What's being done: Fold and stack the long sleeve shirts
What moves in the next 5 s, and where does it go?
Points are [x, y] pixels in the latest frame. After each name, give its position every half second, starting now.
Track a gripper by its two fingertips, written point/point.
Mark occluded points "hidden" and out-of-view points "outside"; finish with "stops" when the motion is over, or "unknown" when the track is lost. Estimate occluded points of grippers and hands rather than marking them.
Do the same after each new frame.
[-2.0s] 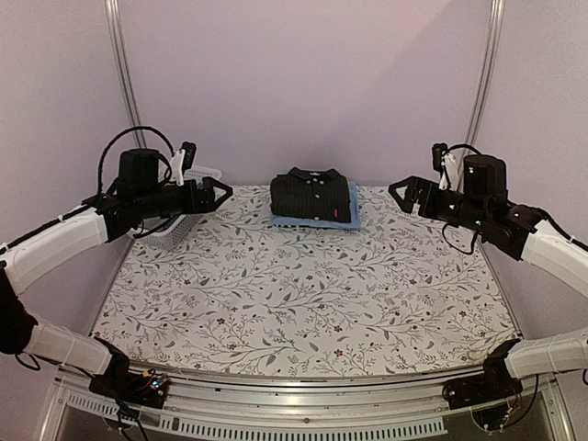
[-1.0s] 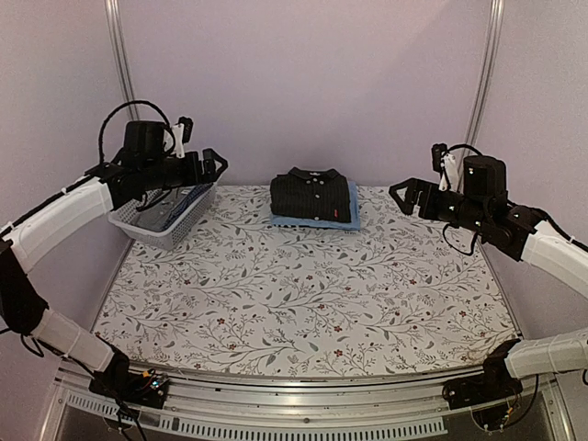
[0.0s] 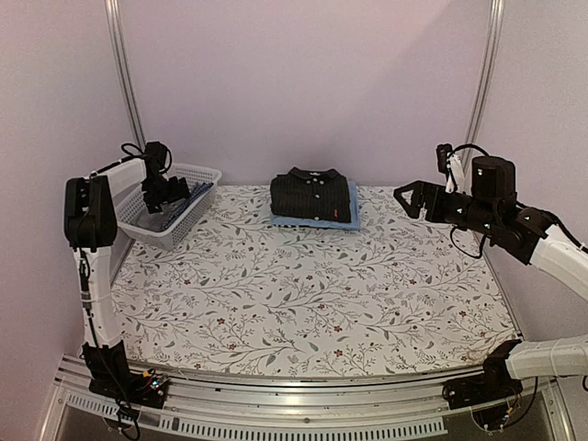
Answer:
grey long sleeve shirt: [161, 209] [161, 209] [161, 208] [166, 163] [261, 148] [309, 226] [317, 288] [317, 288] [308, 277] [289, 254] [288, 262]
robot's left gripper: [161, 209]/[187, 198] [161, 215]/[184, 204] [166, 205]/[167, 205] [158, 142]/[158, 142] [250, 85]/[250, 84] [273, 157]/[273, 157] [241, 241]/[259, 236] [250, 236]/[270, 232] [262, 235]/[280, 233] [265, 206]/[282, 210] [272, 211]/[288, 218]
robot's right gripper: [396, 192]/[424, 197] [396, 195]/[424, 200] [396, 199]/[423, 204] [391, 202]/[419, 207] [392, 203]/[420, 208] [396, 197]/[427, 203] [366, 251]/[394, 251] [354, 288]/[368, 287] [338, 261]/[338, 261] [295, 205]/[295, 205] [286, 222]/[287, 221]

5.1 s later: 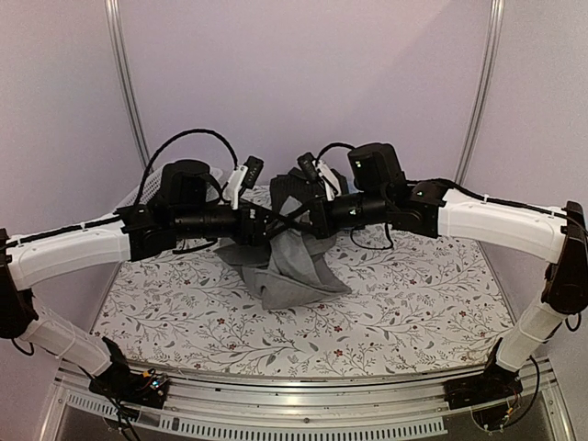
grey long sleeve shirt: [288, 264] [290, 295] [290, 295] [290, 295] [289, 293] [286, 291] [281, 294] [272, 295] [266, 297] stops
robot's left gripper: [275, 216]/[291, 223] [285, 229]/[285, 229] [280, 229]/[281, 230] [256, 242]/[273, 241] [262, 256]/[278, 257] [259, 245]/[278, 250] [268, 237]/[269, 237] [212, 246]/[212, 246] [182, 274]/[182, 274] stops
robot's right gripper: [287, 222]/[288, 221] [305, 236]/[313, 233] [308, 235]/[318, 232] [311, 262]/[327, 256] [297, 245]/[297, 245] [257, 220]/[257, 220] [249, 222]/[250, 222] [273, 222]/[289, 220] [310, 238]/[330, 237] [295, 271]/[314, 267] [281, 293]/[294, 290]

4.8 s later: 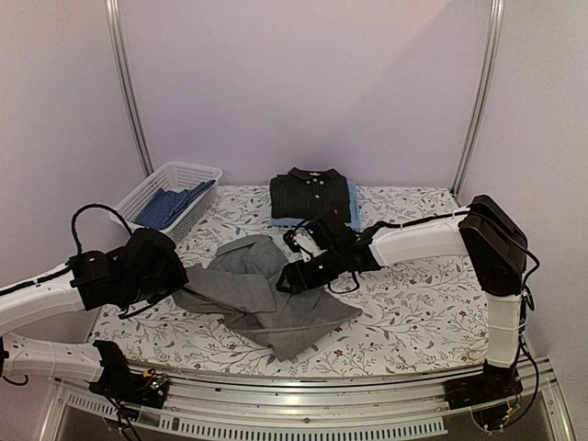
grey long sleeve shirt: [266, 298] [266, 297] [272, 280] [297, 246] [314, 240] [323, 233] [327, 244] [324, 272] [318, 283] stops
robot's left gripper: [182, 273]/[182, 273] [185, 270]/[185, 270] [192, 257]/[192, 256] [203, 225]/[203, 225] [187, 194]/[187, 194] [176, 138]/[176, 138] [198, 114]/[198, 114] [199, 267]/[199, 267] [176, 248]/[197, 241] [203, 235]/[226, 232] [283, 284]/[303, 289]
robot's right gripper: [279, 286]/[298, 281] [285, 291]/[285, 291] [322, 248]/[322, 248] [420, 201]/[420, 201] [473, 165]/[473, 165] [509, 110]/[509, 110] [530, 82]/[530, 82] [482, 206]/[485, 207] [426, 219]/[450, 223] [377, 236]/[402, 235] [347, 280]/[370, 277]

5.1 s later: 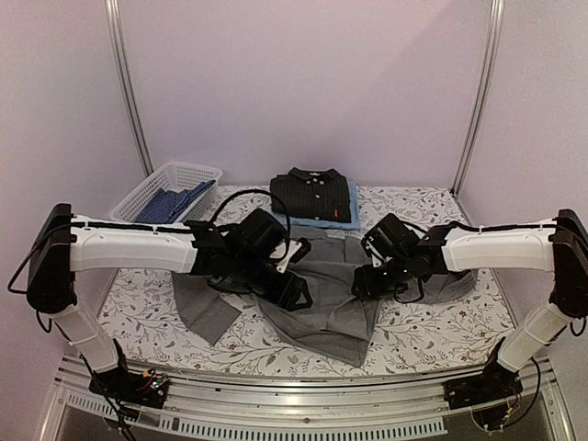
grey long sleeve shirt: [316, 286] [316, 286] [316, 286] [318, 285] [324, 285] [325, 288] [324, 287] [321, 282] [320, 282] [320, 288] [322, 297]
robot's left gripper: [291, 296]/[311, 304] [291, 302]/[310, 312] [284, 308]/[303, 321] [292, 321]/[292, 321] [290, 328]/[290, 328] [286, 338]/[286, 338] [284, 327]/[284, 327] [287, 306]/[287, 306] [282, 291]/[282, 291] [256, 269]/[256, 269] [246, 293]/[249, 294]
robot's right gripper: [353, 290]/[375, 288] [350, 291]/[372, 293] [351, 288]/[369, 293] [368, 276]/[368, 276] [393, 248]/[393, 248] [394, 252]/[400, 253] [377, 274]/[398, 273] [375, 308]/[401, 304] [385, 291]/[385, 291] [400, 265]/[400, 265] [390, 295]/[412, 291]

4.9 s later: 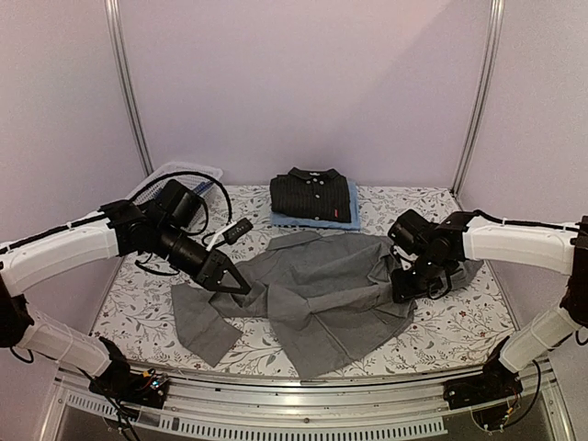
grey long sleeve shirt: [322, 297] [322, 297] [322, 297] [322, 297] [322, 297] [322, 296] [324, 302] [321, 307] stops
robot's left gripper: [247, 290]/[249, 290] [270, 268]/[274, 268] [306, 265]/[311, 266] [328, 298]/[331, 300] [318, 321]/[318, 322] [302, 329]/[302, 329] [290, 337]/[290, 337] [272, 354]/[272, 354] [268, 358]/[268, 358] [265, 358]/[265, 358] [262, 359]/[262, 359]
robot's right gripper: [395, 298]/[411, 295] [372, 287]/[390, 284] [374, 323]/[387, 320] [377, 321]/[388, 317] [377, 318]/[384, 316] [383, 310]/[383, 310] [396, 278]/[396, 278] [410, 295]/[412, 294] [354, 368]/[368, 363] [358, 377]/[367, 374] [376, 366]/[376, 366]

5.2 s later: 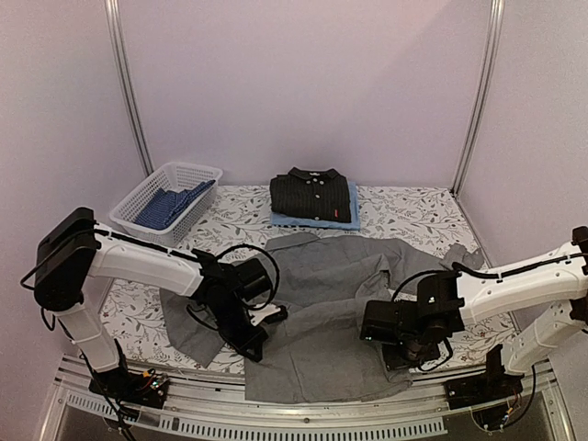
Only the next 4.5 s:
robot's left gripper: [259, 360]/[259, 360] [253, 365]/[253, 365] [245, 378]/[245, 378] [263, 322]/[264, 322] [249, 251]/[255, 251] [252, 243]/[265, 245] [264, 249]/[272, 250] [272, 248]/[272, 248] [275, 246]/[275, 246] [278, 221]/[278, 221]
robot's right gripper: [400, 361]/[400, 361] [442, 344]/[442, 344] [437, 351]/[438, 351] [402, 298]/[427, 306] [365, 226]/[378, 230] [361, 259]/[373, 262] [363, 258]/[378, 260] [352, 232]/[371, 231] [351, 247]/[363, 245] [361, 242]/[361, 242]

